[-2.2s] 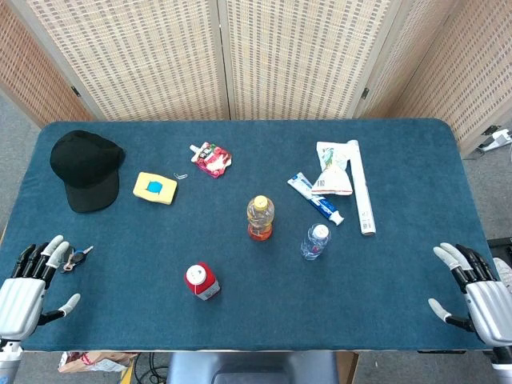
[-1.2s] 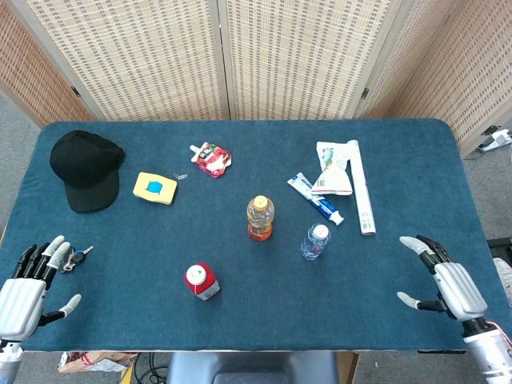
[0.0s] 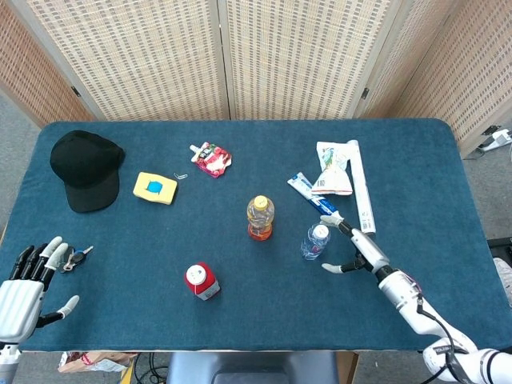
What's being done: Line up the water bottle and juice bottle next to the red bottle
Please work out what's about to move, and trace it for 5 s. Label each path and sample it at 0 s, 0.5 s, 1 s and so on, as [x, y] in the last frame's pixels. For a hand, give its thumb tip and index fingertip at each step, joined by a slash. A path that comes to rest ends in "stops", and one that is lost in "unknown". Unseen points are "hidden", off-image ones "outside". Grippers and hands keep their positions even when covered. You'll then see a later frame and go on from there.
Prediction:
clear water bottle: [315, 242] [315, 243] [309, 250] [284, 270] [259, 279] [246, 284] [245, 286] stops
left hand: [78, 297]/[66, 244] [76, 297]/[65, 244] [78, 296]/[68, 243] [77, 297]/[65, 244] [72, 299]/[60, 247] [69, 301]/[56, 248] [68, 301]/[56, 248] [70, 300]/[57, 247] [78, 299]/[67, 246] [73, 300]/[61, 247] [71, 300]/[59, 248]
right hand: [322, 265]/[321, 218] [315, 255]/[309, 225] [309, 261]/[301, 237] [285, 281]/[273, 258] [261, 291]/[247, 268] [248, 297]/[235, 274] [260, 297]/[247, 267] [289, 293]/[275, 247] [306, 273]/[301, 224] [276, 254]/[277, 207] [259, 243]/[261, 198]

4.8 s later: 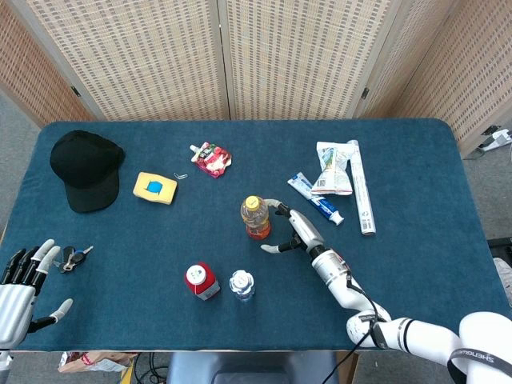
juice bottle with yellow cap: [256, 217] [258, 215] [258, 213] [266, 214] [286, 249] [286, 272] [284, 278] [283, 281] [287, 282] [291, 283] [291, 283]
right hand: [262, 246]/[263, 202] [254, 237]/[257, 192] [250, 225]/[257, 191] [258, 224]/[265, 190] [281, 261]/[272, 233] [282, 284]/[270, 257] [280, 290]/[269, 264] [280, 294]/[268, 268] [283, 296]/[271, 251] [319, 280]/[312, 229] [383, 266]/[386, 217]

